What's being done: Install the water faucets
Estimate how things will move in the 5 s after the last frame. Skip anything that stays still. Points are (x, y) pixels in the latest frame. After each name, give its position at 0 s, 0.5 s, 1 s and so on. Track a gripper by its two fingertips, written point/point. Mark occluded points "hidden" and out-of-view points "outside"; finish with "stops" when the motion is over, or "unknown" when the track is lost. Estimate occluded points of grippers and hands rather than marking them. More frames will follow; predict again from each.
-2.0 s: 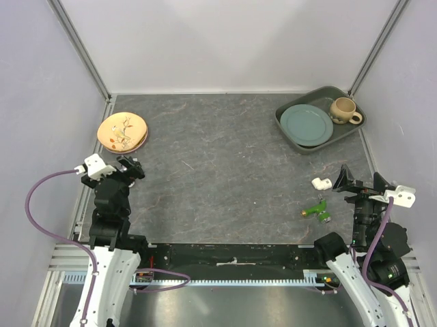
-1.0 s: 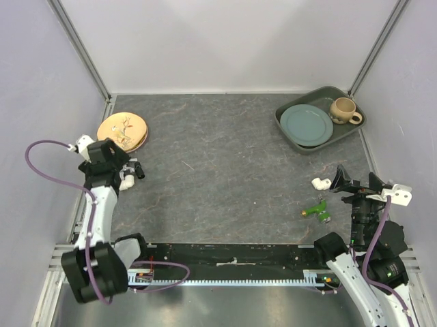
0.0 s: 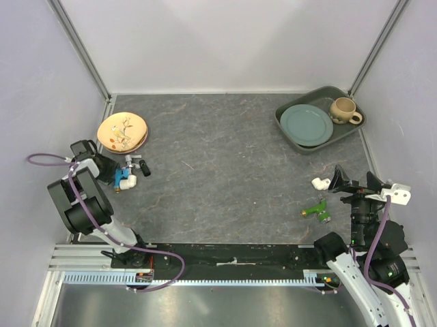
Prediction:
blue faucet: (121, 178) (128, 176) (130, 176) (130, 176) (130, 176) (131, 176) (130, 174) (129, 166) (183, 162) (226, 187) (232, 193)
black cylindrical fitting: (145, 168) (159, 158) (171, 147) (176, 137) (179, 129) (179, 125) (179, 125) (179, 128) hidden (175, 140) (174, 143)
white pipe elbow: (128, 183) (137, 180) (141, 179) (141, 179) (141, 179) (142, 181) (142, 185) (142, 183) (142, 183) hidden hidden
chrome faucet: (132, 162) (136, 160) (138, 159) (138, 159) (140, 159) (143, 159) (144, 160) (144, 160) hidden (144, 160) (144, 160)
robot's left gripper: (114, 178)/(119, 169) (122, 172)/(124, 169) (124, 164)/(124, 164) (119, 176)/(128, 167) (118, 171)/(125, 164) (129, 171)/(133, 168) (126, 167)/(130, 164) (123, 156)/(127, 153) (182, 147)/(186, 147) (235, 179)/(239, 181) (229, 179)/(245, 188)

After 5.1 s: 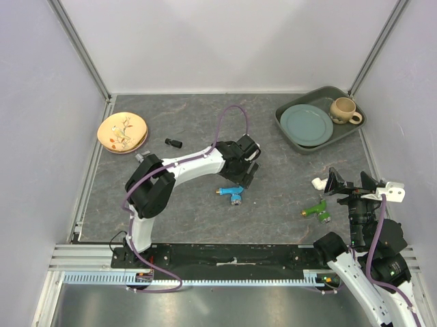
black cylindrical fitting: (173, 143) hidden (164, 155) (163, 157) (164, 155) (171, 153) (191, 138) (215, 172) (219, 175) stops
robot's left gripper: (228, 178)/(245, 186) (186, 153)/(206, 149) (164, 148)/(180, 138) (158, 157)/(170, 148) (162, 157)/(169, 153) (169, 154)/(172, 153) (192, 144)/(196, 145) (209, 177)/(212, 181) (215, 177)/(217, 181) (217, 174)/(220, 179) (218, 174)/(221, 180)
robot's right gripper: (332, 167)/(361, 170) (332, 167)/(361, 170) (332, 167)/(361, 170) (332, 167)/(361, 170) (332, 167)/(361, 170) (327, 168)/(355, 168) (281, 167)/(304, 161) (246, 170)/(258, 169) (227, 172)/(233, 171) (222, 170)/(224, 169) (224, 169)/(224, 169)

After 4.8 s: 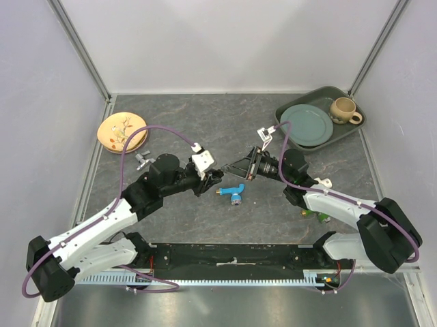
blue faucet: (232, 193) (232, 193) (232, 193) (232, 193) (232, 193) (232, 193) (238, 190) (243, 186) stops
black cylindrical fitting: (219, 173) (218, 176) (217, 179) (217, 178) (207, 167) (194, 160) (191, 159) stops
robot's left gripper: (218, 174)/(221, 178) (215, 169)/(224, 184) (218, 170)/(224, 182) (220, 175)/(223, 181) (213, 169)/(217, 174) (190, 156)/(196, 159) stops
robot's right gripper: (223, 168)/(223, 168) (224, 168)/(225, 167) (217, 176)/(219, 175) (218, 174)/(220, 173) (220, 173)/(229, 167) (227, 188)/(245, 182) (239, 196)/(259, 187) (254, 177)/(276, 172) (238, 188)/(259, 180) (254, 183)/(276, 178) (239, 190)/(255, 189)

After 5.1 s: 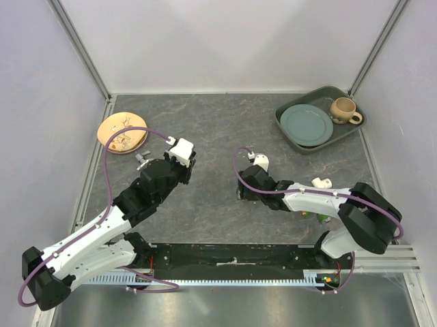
blue faucet: (244, 187) (246, 187) (250, 171) (257, 162) (258, 162) (255, 162) (251, 162) (249, 164) stops
black cylindrical fitting: (190, 159) (192, 159) (205, 166) (222, 180) (232, 178) (232, 177) (232, 177) (229, 175) stops
robot's left gripper: (188, 156)/(194, 159) (189, 156)/(195, 160) (205, 165)/(209, 170) (224, 180)/(227, 186) (235, 178)/(236, 185) (235, 179)/(236, 184) (236, 179)/(237, 184) (234, 177)/(235, 181) stops
robot's right gripper: (239, 190)/(254, 190) (243, 187)/(249, 187) (254, 176)/(254, 176) (262, 166)/(262, 166) (264, 168)/(264, 168) (262, 166)/(262, 166) (258, 166)/(258, 166) (256, 168)/(256, 168) stops

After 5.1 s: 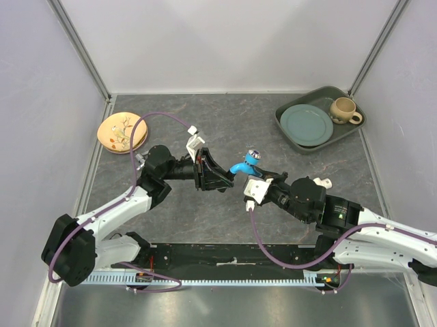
blue faucet: (247, 165) (246, 165) (245, 166) (243, 168) (241, 168) (238, 168) (237, 170) (236, 171) (235, 173) (235, 171) (232, 174)
robot's left gripper: (233, 179)/(233, 183) (232, 179)/(232, 183) (232, 180)/(231, 184) (230, 181)/(230, 185) (227, 178)/(228, 183) (225, 178)/(226, 182) (223, 181)/(226, 187) (220, 181)/(225, 186) (219, 177)/(224, 181) stops
robot's right gripper: (252, 169)/(252, 169) (252, 170)/(252, 170) (250, 170)/(250, 170) (249, 172)/(249, 172) (246, 171)/(246, 171) (244, 172)/(244, 172) (242, 176)/(242, 176) (240, 178)/(240, 178) (241, 178)/(241, 178) (241, 177)/(241, 176) (235, 186)/(238, 180)

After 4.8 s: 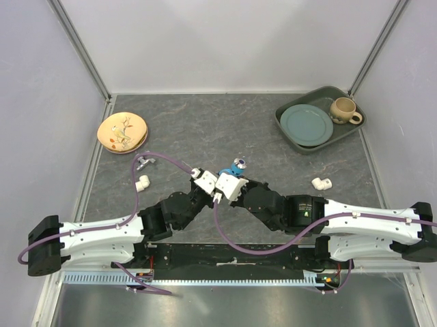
blue faucet: (234, 173) (228, 178) (231, 183) (235, 189) (238, 195) (239, 202) (240, 206) (239, 210) (238, 214) (239, 216) (233, 213)
black cylindrical fitting: hidden (213, 183) (216, 185) (219, 188) (222, 191) (225, 197) (225, 199) (225, 202) (226, 205) (227, 207) (224, 205)
robot's left gripper: (219, 174)/(225, 178) (221, 176)/(226, 180) (222, 172)/(227, 176) (226, 175)/(230, 180) (234, 186)/(237, 192) (240, 192)/(241, 198) (242, 195)/(244, 202) (244, 198)/(245, 206) (246, 202)/(246, 210) stops
robot's right gripper: (238, 181)/(240, 177) (231, 193)/(237, 181) (231, 195)/(245, 173) (232, 168)/(252, 144) (239, 170)/(247, 144) (246, 194)/(241, 168) (245, 202)/(236, 179) (243, 206)/(234, 187) (244, 210)/(233, 191) (244, 212)/(233, 194) (240, 206)/(237, 201)

